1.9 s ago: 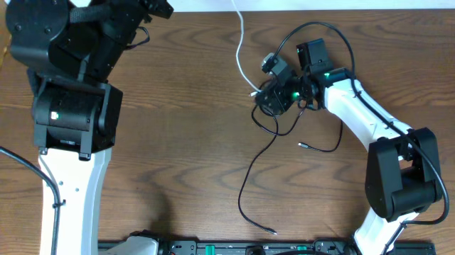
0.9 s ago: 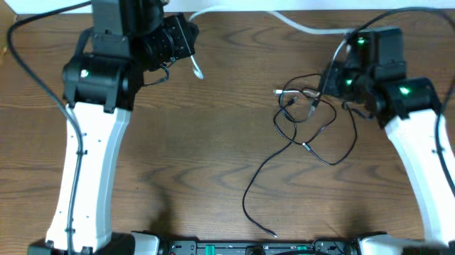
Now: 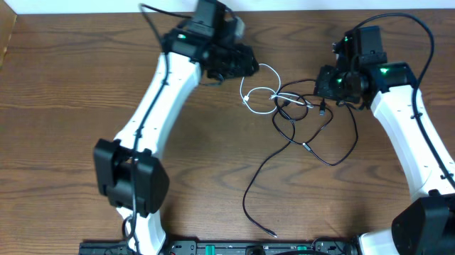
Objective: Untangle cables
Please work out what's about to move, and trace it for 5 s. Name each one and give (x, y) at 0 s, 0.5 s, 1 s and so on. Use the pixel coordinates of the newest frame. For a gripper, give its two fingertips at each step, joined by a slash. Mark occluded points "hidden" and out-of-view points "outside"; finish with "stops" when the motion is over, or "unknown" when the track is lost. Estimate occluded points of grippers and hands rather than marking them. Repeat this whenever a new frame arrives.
white cable: (267, 94) (267, 94) (269, 94) (271, 96) (274, 98) (273, 96) (263, 83) (262, 89) (277, 93) (293, 95) (310, 96)
black cable with slim plug: (279, 145) (279, 145) (279, 145) (274, 145) (270, 145) (262, 141) (245, 123) (243, 124) (240, 121) (231, 121) (220, 122)
black cable with grey plug: (321, 121) (321, 121) (321, 121) (321, 122) (320, 123) (315, 121) (295, 110) (297, 112) (296, 114) (289, 113) (279, 111)
robot's left gripper: (240, 69)/(258, 68) (263, 105)/(272, 104) (272, 104)/(284, 102) (278, 111)/(290, 111) (280, 111)/(285, 112) (266, 98)/(267, 99) (262, 78)/(263, 78) (260, 76)/(261, 76) (254, 74)/(255, 74) (235, 69)/(236, 68) (211, 66)/(212, 66)
robot's right gripper: (319, 87)/(319, 87) (325, 88)/(328, 89) (327, 87)/(333, 89) (327, 88)/(334, 90) (326, 88)/(334, 90) (325, 85)/(334, 87) (294, 67)/(305, 65) (277, 76)/(288, 71) (307, 87)/(307, 87) (375, 105)/(375, 105) (411, 33)/(411, 33)

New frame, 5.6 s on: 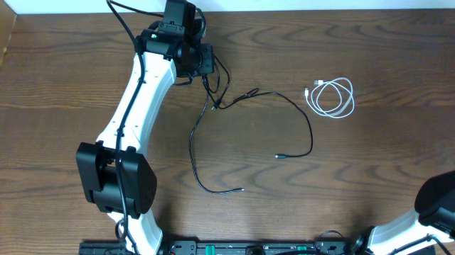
white cable: (330, 98) (333, 100) (333, 101) (333, 101) (333, 101) (349, 93) (369, 83) (389, 72) (393, 70) stops
robot's right gripper: outside (378, 61)/(399, 72) (346, 92)/(369, 100) (344, 97)/(366, 101) (346, 100)/(361, 103) (350, 99)/(358, 100) (366, 99)/(366, 99) (429, 47)/(429, 47) (400, 70)/(410, 76) (386, 96)/(396, 102) (395, 87)/(406, 93)

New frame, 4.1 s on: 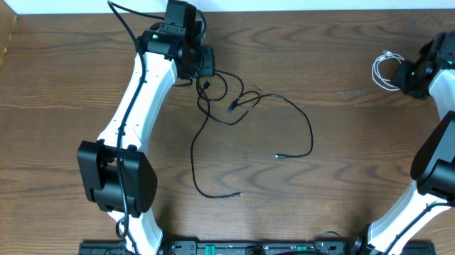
black cable with slim plug: (209, 127) (209, 127) (209, 127) (209, 127) (209, 127) (209, 127) (209, 127) (209, 127) (214, 128) (239, 132) (257, 137)
black cable with grey plug: (269, 110) (269, 110) (269, 110) (269, 110) (269, 110) (269, 110) (269, 110) (269, 110) (269, 101) (271, 69) (299, 74)
robot's left gripper: (201, 68)/(214, 67) (201, 68)/(214, 67) (201, 68)/(214, 67) (201, 68)/(215, 66) (199, 69)/(216, 66) (193, 67)/(217, 67) (162, 70)/(185, 66) (162, 70)/(186, 66) (172, 71)/(196, 67) (174, 72)/(198, 68) (196, 78)/(219, 77)
robot's right gripper: (395, 78)/(405, 85) (386, 98)/(396, 104) (401, 82)/(412, 88) (423, 74)/(433, 84) (407, 63)/(431, 82) (332, 46)/(357, 53) (243, 90)/(258, 80) (237, 100)/(242, 95) (246, 87)/(246, 87) (275, 5)/(275, 5) outside

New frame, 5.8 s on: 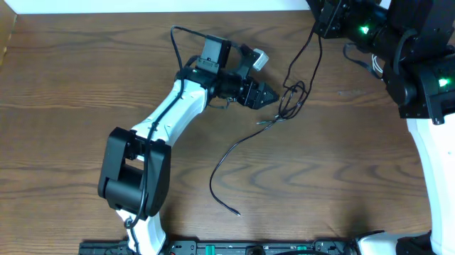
black cable with slim plug: (256, 136) (252, 131) (243, 124) (235, 117) (233, 115) (232, 113) (251, 89) (279, 59) (280, 72) (338, 56) (413, 77)
black cable with grey plug: (299, 74) (304, 66) (355, 69) (427, 85) (437, 94) (446, 103) (442, 106) stops
robot's left gripper: (265, 89)/(279, 98) (285, 105)/(288, 106) (252, 88)/(253, 88) (234, 86)/(235, 86) (238, 67)/(239, 67) (246, 71)/(247, 72) (266, 48)/(267, 49) (282, 33)/(283, 34) (290, 51)/(290, 51) (288, 47)/(292, 53) (287, 45)/(292, 53)
robot's right gripper: outside outside outside outside outside outside (433, 35)/(453, 49) (334, 31)/(350, 30) (292, 35)/(308, 28) (349, 24)/(349, 24) outside

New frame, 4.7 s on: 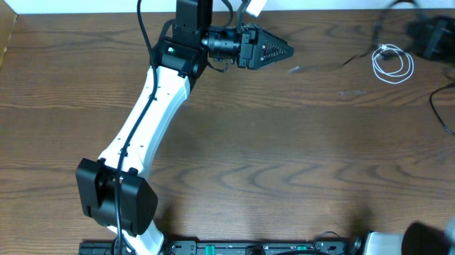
black cable with slim plug: (377, 43) (437, 99) (428, 119) (404, 126) (398, 127) stops
robot's left gripper: (287, 46)/(292, 53) (287, 45)/(292, 53) (287, 45)/(292, 53) (287, 45)/(292, 53) (284, 40)/(291, 48) (205, 55)/(236, 51) (197, 57)/(230, 53) stops
robot's right gripper: (409, 26)/(409, 26) outside outside outside (441, 77)/outside (401, 90)/(444, 97) (399, 107)/(448, 110) (407, 104)/outside (360, 120)/(406, 117) (341, 140)/(380, 138) (337, 144)/(375, 141)

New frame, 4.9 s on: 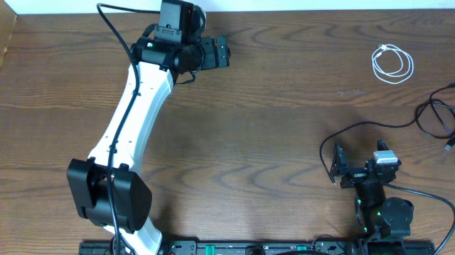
robot's left gripper: (197, 58)/(230, 53) (197, 58)/(230, 53) (197, 58)/(230, 53) (193, 57)/(227, 53) (163, 50)/(202, 53) (126, 124)/(164, 122) (127, 143)/(164, 140) stops

